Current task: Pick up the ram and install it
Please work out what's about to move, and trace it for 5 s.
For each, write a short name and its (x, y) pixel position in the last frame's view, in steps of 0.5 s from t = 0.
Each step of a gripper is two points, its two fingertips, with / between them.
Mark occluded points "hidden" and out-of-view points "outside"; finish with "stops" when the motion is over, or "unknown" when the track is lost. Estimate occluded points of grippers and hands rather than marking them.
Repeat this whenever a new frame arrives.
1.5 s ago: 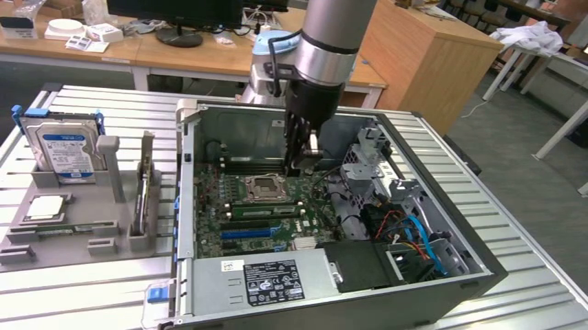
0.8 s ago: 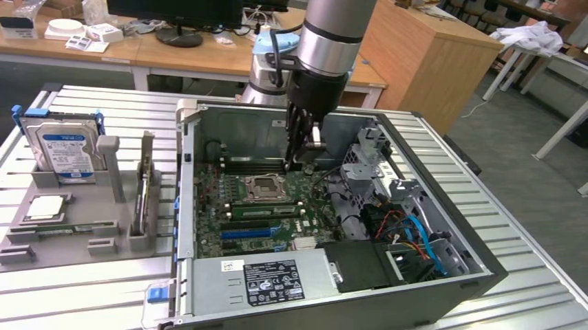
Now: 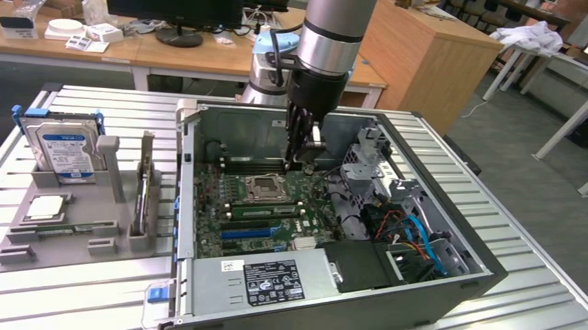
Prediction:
black robot gripper: (288, 171)/(287, 164) (288, 171)/(286, 165) (287, 170)/(286, 165) (286, 170)/(286, 166) (286, 170)/(286, 167) (286, 170)/(286, 167) (291, 169)/(291, 166) (297, 168)/(297, 166) (301, 168)/(301, 165) stops

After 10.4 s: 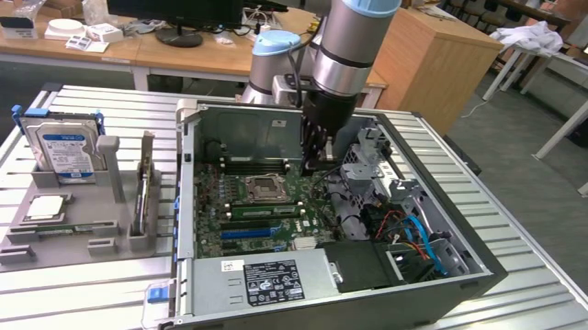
black robot gripper: (301, 177)/(301, 174) (301, 179)/(301, 176) (300, 180)/(300, 178) (300, 183)/(300, 180) (299, 184)/(299, 181) (299, 186)/(299, 183) (299, 187)/(299, 184) (298, 189)/(298, 186) stops

